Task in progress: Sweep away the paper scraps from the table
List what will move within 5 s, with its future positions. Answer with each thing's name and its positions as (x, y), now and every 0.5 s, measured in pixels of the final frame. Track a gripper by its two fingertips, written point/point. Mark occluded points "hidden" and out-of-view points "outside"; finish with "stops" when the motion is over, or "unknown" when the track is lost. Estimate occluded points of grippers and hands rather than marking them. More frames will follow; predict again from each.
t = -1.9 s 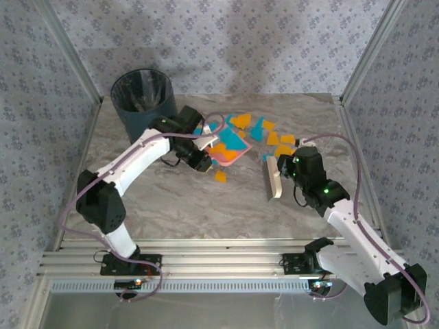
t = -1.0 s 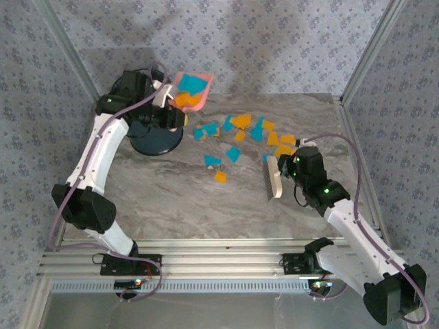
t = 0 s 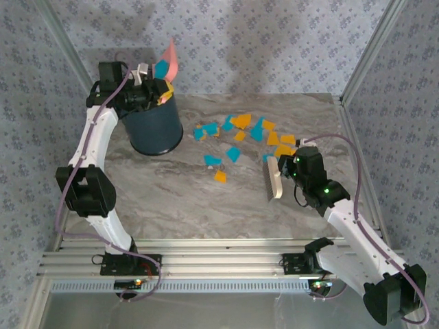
pink dustpan: (165, 69) (161, 66) (158, 63) (153, 59) (149, 56) (149, 59) (154, 65) (159, 84) (166, 111) (172, 139) (180, 154)
beige hand brush: (275, 177) (275, 178) (275, 178) (275, 178) (275, 178) (275, 178) (271, 177) (259, 173) (242, 167) (225, 161) (232, 161)
blue paper scrap: (161, 69) (156, 67) (152, 66) hidden hidden hidden hidden hidden hidden hidden hidden
orange paper scrap: (220, 176) (220, 176) (220, 176) (220, 176) (220, 176) (220, 176) (220, 176) (220, 177) (221, 177) (221, 178) (231, 180)
blue paper scrap: (212, 160) (212, 160) (212, 160) (212, 160) (212, 160) (212, 160) (212, 160) hidden hidden hidden (231, 160)
robot's left gripper: (171, 94)/(173, 89) (169, 88)/(169, 83) (167, 83)/(166, 78) (164, 76)/(161, 70) (163, 75)/(160, 70) (160, 73)/(156, 68) (161, 85)/(162, 81) (163, 122)/(167, 120) (160, 156)/(165, 157) (157, 173)/(162, 175) (160, 180)/(165, 183)
robot's right gripper: (283, 158)/(289, 159) (283, 158)/(288, 159) (283, 159)/(288, 160) (283, 159)/(288, 160) (283, 159)/(288, 160) (283, 159)/(288, 160) (281, 159)/(286, 160) (268, 154)/(273, 155) (245, 142)/(249, 143) (227, 135)/(231, 136) (241, 140)/(246, 142)

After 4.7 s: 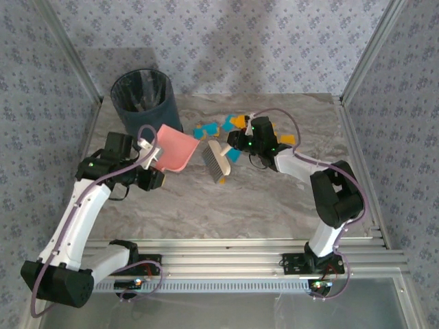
pink dustpan: (174, 150) (184, 157) (195, 165) (204, 176) (216, 181) (221, 184) (222, 186) (224, 188) (221, 188) (216, 188) (212, 188)
beige hand brush: (219, 159) (241, 162) (259, 167) (268, 158) (284, 161) (282, 168) (270, 172) (258, 176) (257, 173) (263, 165) (263, 159)
orange paper scrap: (221, 178) (237, 181) (260, 186) (259, 186) (259, 186) (256, 187) (251, 188) (247, 189) (239, 190) (230, 191) (223, 191)
blue paper scrap: hidden (231, 160) (254, 166) (254, 166) (254, 166) (250, 166) (243, 166) (235, 165) (230, 165) (227, 165) (224, 165)
blue paper scrap: (233, 154) hidden (248, 150) stops
robot's left gripper: (158, 176)/(163, 179) (164, 182)/(169, 184) (173, 186)/(177, 190) (181, 193)/(184, 197) (191, 193)/(194, 197) (198, 192)/(200, 196) (200, 195)/(202, 199) (200, 194)/(202, 198) (200, 193)/(202, 198) (193, 196)/(196, 200) (187, 197)/(190, 201)
robot's right gripper: (229, 137)/(233, 138) (252, 142)/(256, 143) (269, 148)/(273, 149) (280, 140)/(285, 141) (290, 139)/(295, 139) (283, 147)/(289, 146) (272, 154)/(278, 154) (259, 157)/(264, 157) (250, 159)/(255, 159) (256, 155)/(262, 155) (273, 134)/(279, 135)

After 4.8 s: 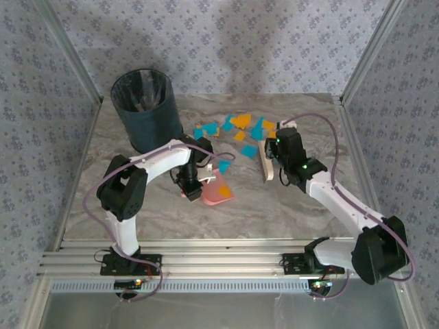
pink dustpan: (213, 188) (210, 187) (206, 186) (204, 184) (206, 183) (210, 184) (215, 185) (219, 185) stops
beige hand brush: (266, 160) (260, 157) (253, 153) (242, 156) (231, 167) (233, 172) (254, 167) (282, 158) (295, 153) (284, 156) (265, 165)
orange paper scrap: (224, 191) (221, 189) (217, 188) (216, 185) (214, 185) (214, 190) (218, 192) (222, 193) stops
blue paper scrap: (224, 165) (223, 165) (223, 166) (218, 168) (209, 176) (209, 182) (214, 184) (217, 185) stops
blue paper scrap: (249, 151) (246, 152) (243, 154) (234, 160) (221, 172) (221, 179) (225, 180) (228, 180) stops
blue paper scrap: (271, 158) (271, 158) (271, 158) hidden hidden hidden hidden hidden (271, 158) (266, 161) (250, 171)
orange paper scrap: hidden hidden hidden hidden (283, 151) (283, 151) (283, 151) (283, 151) (282, 151) (275, 154) (257, 164)
robot's right gripper: (270, 141)/(276, 142) (266, 126)/(271, 126) (252, 127)/(257, 126) (233, 137)/(238, 135) (222, 149)/(227, 146) (228, 152)/(232, 150) (259, 147)/(264, 146) (300, 137)/(306, 139) (297, 130)/(302, 131) (280, 134)/(285, 133) (259, 147)/(264, 145)

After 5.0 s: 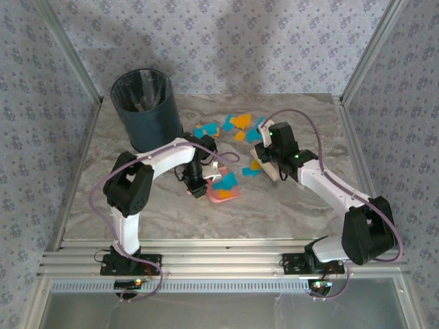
pink dustpan: (221, 186) (222, 186) (222, 186) (222, 186) (222, 186) (222, 186) (223, 185) (225, 183) (226, 181) (225, 168) (221, 149)
beige hand brush: (265, 165) (250, 174) (252, 167) (264, 164) (258, 167) (248, 171) (241, 173) (245, 172) (248, 170) (257, 172) (264, 173)
orange paper scrap: (224, 194) (226, 194) (226, 194) (226, 194) (226, 194) (226, 194) (226, 193) (225, 192) (224, 190) (223, 178) (222, 160)
blue paper scrap: (219, 185) (220, 185) (220, 185) (220, 185) (220, 185) (220, 185) (219, 185) (218, 184) (218, 183) (216, 171) (213, 153)
blue paper scrap: (229, 180) (228, 179) (228, 179) (228, 179) (228, 179) (228, 179) (227, 182) (226, 181) (226, 181) (225, 168) (222, 148)
blue paper scrap: (250, 171) (237, 182) (238, 181) (237, 182) (237, 182) (236, 183) (232, 185) (232, 185) (231, 184) (230, 171) (227, 152)
orange paper scrap: (257, 164) (239, 175) (240, 173) (242, 173) (241, 174) (237, 176) (230, 179) (229, 179) (227, 178) (226, 166) (222, 146)
robot's left gripper: (195, 193)/(198, 197) (196, 193)/(199, 197) (196, 193)/(199, 197) (196, 193)/(199, 197) (196, 193)/(199, 197) (197, 193)/(199, 197) (197, 193)/(200, 197) (197, 193)/(200, 197) (200, 191)/(202, 195) (200, 184)/(204, 188) (200, 167)/(204, 170)
robot's right gripper: (259, 146)/(264, 144) (245, 153)/(250, 151) (251, 147)/(256, 146) (262, 145)/(268, 144) (253, 149)/(258, 148) (242, 152)/(247, 150) (237, 152)/(242, 151) (239, 153)/(244, 152) (245, 151)/(250, 151) (261, 151)/(267, 152) (264, 153)/(270, 154)

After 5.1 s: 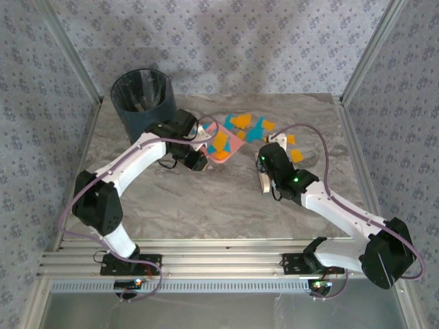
pink dustpan: (219, 144) (214, 121) (198, 96) (178, 76) (165, 64) (160, 63) (155, 61) (150, 59) (148, 58) (156, 62) (165, 72)
orange paper scrap: (221, 155) (215, 131) (200, 105) hidden hidden hidden hidden hidden hidden hidden hidden
blue paper scrap: (212, 149) (207, 128) (194, 105) hidden hidden hidden hidden hidden hidden hidden hidden
blue paper scrap: (221, 143) (215, 117) (200, 89) (177, 72) (163, 61) (158, 64) hidden hidden hidden hidden hidden
blue paper scrap: (226, 147) (219, 122) (204, 96) (180, 77) (167, 63) hidden hidden hidden hidden hidden hidden
orange paper scrap: (220, 141) (210, 119) (194, 95) (174, 81) (161, 70) (156, 71) hidden hidden hidden hidden hidden
robot's left gripper: (199, 163)/(203, 166) (197, 145)/(201, 147) (189, 124)/(193, 124) (178, 104)/(181, 102) (170, 92)/(171, 88) (168, 89)/(168, 84) (164, 82)/(163, 77) (161, 77)/(158, 72) (159, 75)/(155, 70) (163, 85)/(161, 80) (172, 105)/(176, 103)

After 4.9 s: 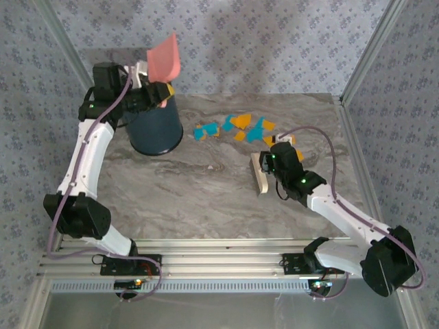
pink dustpan: (163, 64) (174, 105) (177, 130) (176, 140) (177, 143) (181, 146) (187, 152) (191, 156) (193, 158) (195, 159) (205, 169)
beige hand brush: (260, 173) (242, 158) (224, 139) (210, 123) (212, 125) (228, 138) (242, 153) (247, 156) (249, 150) (252, 153) (258, 163)
small orange paper scrap: (239, 136) (239, 136) (239, 136) (239, 136) (239, 136) (239, 136) hidden hidden hidden hidden (252, 147)
blue paper scrap: (198, 134) (198, 134) (198, 134) (198, 134) hidden (214, 145) (229, 159) (237, 168) (240, 171) (241, 174) (246, 185)
blue paper scrap: (210, 128) (210, 128) hidden hidden (211, 128) hidden (237, 138) hidden (239, 147) (241, 150) (248, 160)
robot's left gripper: (169, 94)/(172, 91) (172, 140)/(177, 140) (165, 163)/(170, 164) (163, 167)/(169, 168) (163, 170)/(169, 171) (166, 172)/(171, 174) (170, 178)/(175, 180) (173, 180)/(178, 183) (175, 181)/(180, 184) (175, 182)/(180, 184) (182, 188)/(186, 191)
robot's right gripper: (264, 154)/(270, 154) (255, 142)/(260, 143) (234, 116)/(237, 117) (221, 101)/(224, 103) (225, 107)/(229, 110) (244, 120)/(248, 123) (256, 134)/(260, 136) (260, 139)/(265, 140) (266, 129)/(270, 131) (269, 135)/(273, 138) (275, 146)/(279, 149)

